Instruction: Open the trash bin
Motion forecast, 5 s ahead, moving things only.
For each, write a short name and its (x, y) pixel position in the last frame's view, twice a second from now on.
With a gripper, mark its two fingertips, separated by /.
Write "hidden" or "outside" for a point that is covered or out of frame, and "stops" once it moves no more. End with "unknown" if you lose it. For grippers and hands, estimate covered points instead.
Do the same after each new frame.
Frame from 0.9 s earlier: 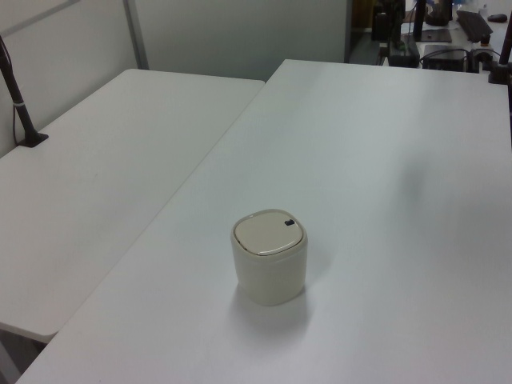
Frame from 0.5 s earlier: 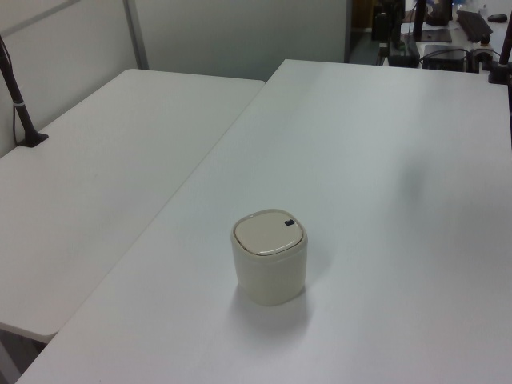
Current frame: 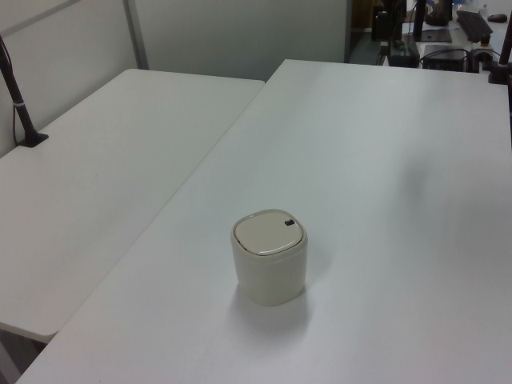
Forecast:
gripper: (397, 40)/(386, 55) (396, 41)/(385, 56) (394, 43)/(384, 58) (392, 45)/(384, 60) (380, 55)/(379, 71) (364, 79)/(370, 93) (347, 117)/(353, 124) (322, 161)/(323, 162) (296, 197)/(297, 198) (287, 226)/(288, 227) (286, 231)/(286, 231)

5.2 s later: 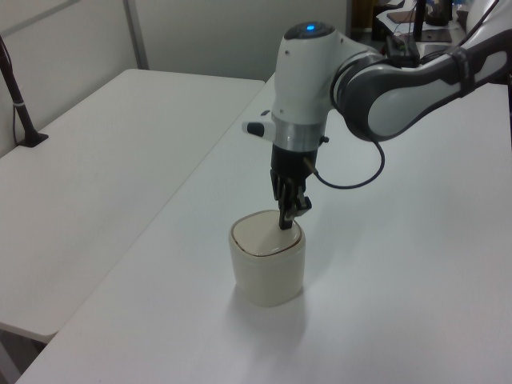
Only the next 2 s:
cream trash bin lid: (266, 234) (244, 221) stops
gripper: (284, 227)/(285, 228) (311, 154)/(314, 159) (363, 74)/(366, 91) (388, 52)/(377, 67) (390, 51)/(377, 66)

